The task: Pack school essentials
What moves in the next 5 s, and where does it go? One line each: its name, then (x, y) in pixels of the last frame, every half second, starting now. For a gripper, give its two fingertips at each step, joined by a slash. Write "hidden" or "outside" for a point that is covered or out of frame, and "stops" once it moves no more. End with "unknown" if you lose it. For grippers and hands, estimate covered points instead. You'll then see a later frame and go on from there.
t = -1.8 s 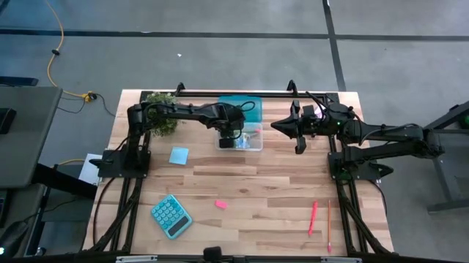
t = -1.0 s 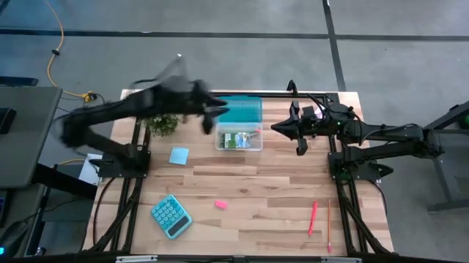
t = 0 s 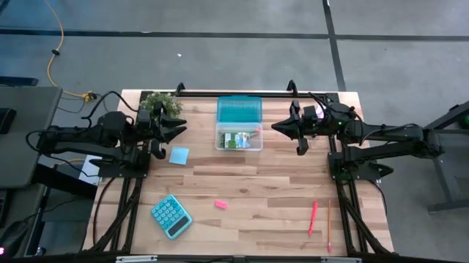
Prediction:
pink pen: (313, 218) (313, 218) (313, 218) (313, 218) (313, 218) (313, 218) (313, 218) (312, 217) (290, 197) (264, 158) (263, 136)
robot's right gripper: (271, 126)/(271, 126) (271, 126)/(271, 126) (271, 127)/(270, 125) (271, 127)/(271, 118) (295, 185)/(303, 182) (311, 219)/(320, 218) (308, 218)/(318, 218) (313, 218)/(315, 217) (289, 203)/(290, 203) (257, 148)/(257, 148) (262, 134)/(262, 133)

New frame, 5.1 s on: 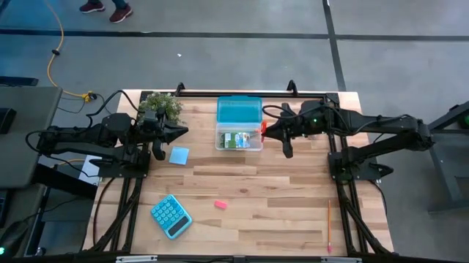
pink pen: (263, 131) (255, 124) (248, 122) (246, 127) stops
robot's left gripper: (188, 129)/(188, 129) (188, 129)/(188, 129) (188, 127)/(188, 127) (188, 126)/(188, 126) (188, 126)/(188, 126) (188, 126)/(188, 126) (188, 126)/(188, 126) (188, 127)/(188, 127) (188, 127)/(188, 127) (194, 129)/(194, 131) (220, 153)/(217, 167)
robot's right gripper: (262, 134)/(262, 134) (257, 128)/(257, 128) (247, 126)/(247, 126) (248, 130)/(248, 129) (247, 131)/(247, 126) (256, 134)/(256, 128) (271, 129)/(271, 123) (274, 130)/(274, 128) stops

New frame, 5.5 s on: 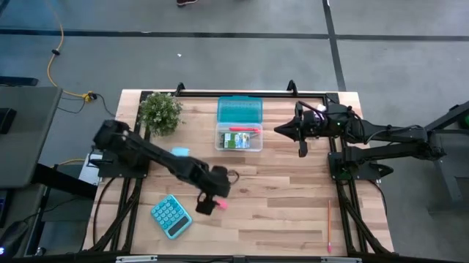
pink eraser: (221, 204) hidden hidden hidden hidden (218, 177) (215, 136) (197, 123) (194, 123) (196, 123) (222, 115)
robot's left gripper: (224, 191)/(219, 204) (225, 198)/(221, 212) (223, 199)/(221, 207) (220, 204)/(219, 208) (219, 204)/(218, 207) (216, 179)/(215, 182) (215, 132)/(215, 136) (197, 121)/(197, 125) (196, 120)/(196, 124) (198, 121)/(198, 124) (222, 115)/(223, 118)

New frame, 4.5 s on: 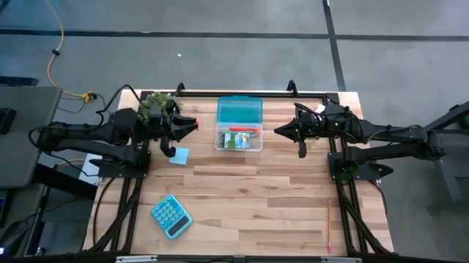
pink eraser: (196, 123) (222, 115) (242, 116) (241, 124) (239, 132) stops
robot's left gripper: (198, 121)/(198, 124) (222, 115)/(223, 118) (243, 114)/(245, 117) (241, 124)/(243, 126) (236, 127)/(238, 131) (237, 118)/(241, 126) (217, 106)/(220, 115) (191, 129)/(191, 137) (190, 136)/(190, 137) stops

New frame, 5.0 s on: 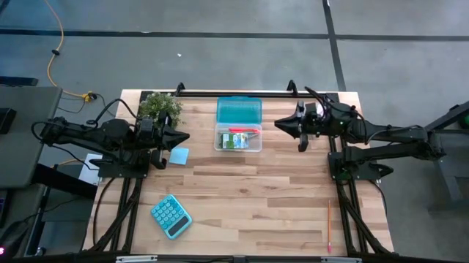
orange pencil: (329, 226) (329, 226) (329, 226) (329, 226) (329, 226) (329, 226) (329, 226) (328, 226) (327, 225) (316, 217) (289, 189)
robot's right gripper: (274, 124)/(274, 123) (280, 143)/(281, 135) (308, 195)/(318, 192) (322, 211)/(334, 208) (320, 213)/(333, 209) (320, 216)/(330, 210) (323, 214)/(326, 212) (322, 213)/(324, 213) (323, 213)/(323, 213) (317, 208)/(317, 208) (288, 191)/(288, 191)

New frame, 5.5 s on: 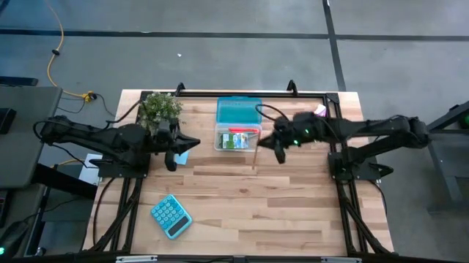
orange pencil: (256, 150) (247, 139) (247, 137) (245, 122) (243, 119) (244, 121) stops
robot's left gripper: (200, 141)/(200, 141) (207, 136)/(207, 136) stops
robot's right gripper: (258, 144)/(258, 144) (247, 134)/(247, 134) (247, 134)/(247, 134) (241, 119)/(241, 119) (237, 118)/(237, 118) (237, 118)/(237, 118) (239, 120)/(239, 120) (236, 116)/(236, 116) (234, 121)/(234, 121) (238, 121)/(238, 121) (238, 122)/(238, 121)

